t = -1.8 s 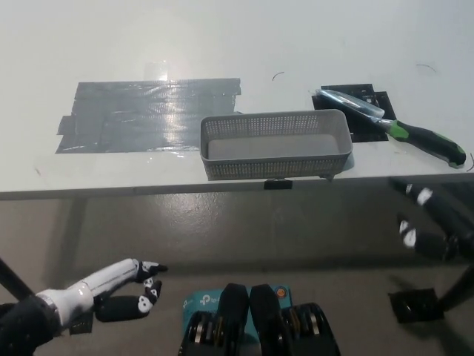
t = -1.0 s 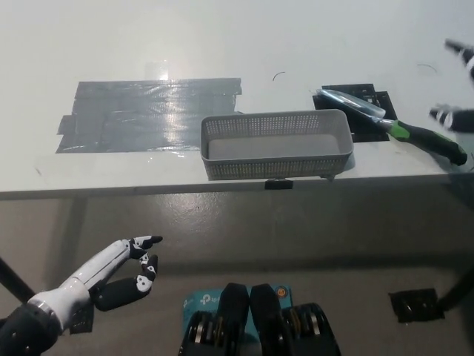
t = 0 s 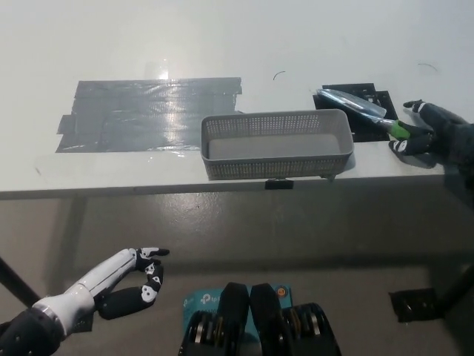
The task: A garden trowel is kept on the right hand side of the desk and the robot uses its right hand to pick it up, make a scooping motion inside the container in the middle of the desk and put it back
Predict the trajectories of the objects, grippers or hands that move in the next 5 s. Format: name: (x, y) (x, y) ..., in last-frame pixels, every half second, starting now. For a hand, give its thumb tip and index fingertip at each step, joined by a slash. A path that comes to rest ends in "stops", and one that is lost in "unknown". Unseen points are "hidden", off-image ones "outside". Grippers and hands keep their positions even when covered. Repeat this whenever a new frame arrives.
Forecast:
garden trowel with green and black handle: (391, 126) (394, 126) (398, 122) (402, 116) (406, 111) (411, 93) (415, 22) (384, 61) (398, 98) (401, 105) (392, 113)
left robot hand: (161, 266)/(170, 251) (162, 269)/(171, 254) (166, 270)/(175, 256) (168, 269)/(177, 255) (169, 268)/(179, 255) (170, 272)/(180, 259) (168, 273)/(178, 261) (166, 276)/(176, 265) stops
right robot hand: (391, 144)/(404, 105) (401, 141)/(405, 107) (415, 136)/(406, 113) (416, 137)/(410, 111) (417, 137)/(414, 108) (424, 121)/(420, 93) (438, 54)/(429, 23) (421, 81)/(406, 53) (439, 111)/(424, 86) (444, 113)/(427, 89) (437, 113)/(416, 92)

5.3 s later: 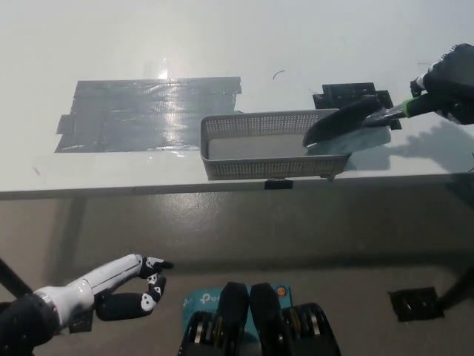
garden trowel with green and black handle: (390, 116) (379, 111) (344, 125) (313, 142) (295, 147) (291, 140) (288, 130) (305, 119) (316, 1) hidden hidden
gray perforated plastic basket: (276, 145) (276, 145) (276, 145) (271, 145) (260, 146) (252, 146) (247, 145) (261, 139) (273, 142) stops
left robot hand: (164, 277)/(173, 266) (170, 276)/(179, 264) (176, 268)/(186, 257) (183, 273)/(193, 262) (190, 279)/(200, 269) (194, 286)/(203, 275) (199, 295)/(207, 285) (199, 301)/(207, 292) (195, 306)/(203, 297) (187, 309)/(195, 299) (183, 312)/(192, 302)
right robot hand: (437, 111)/(414, 93) (426, 103)/(402, 88) (388, 119)/(364, 99) (349, 146)/(332, 131) (332, 152)/(314, 139) (328, 152)/(312, 132) (324, 149)/(311, 123) (344, 136)/(328, 111) (355, 16)/(338, 9) outside (449, 59)/(441, 41)

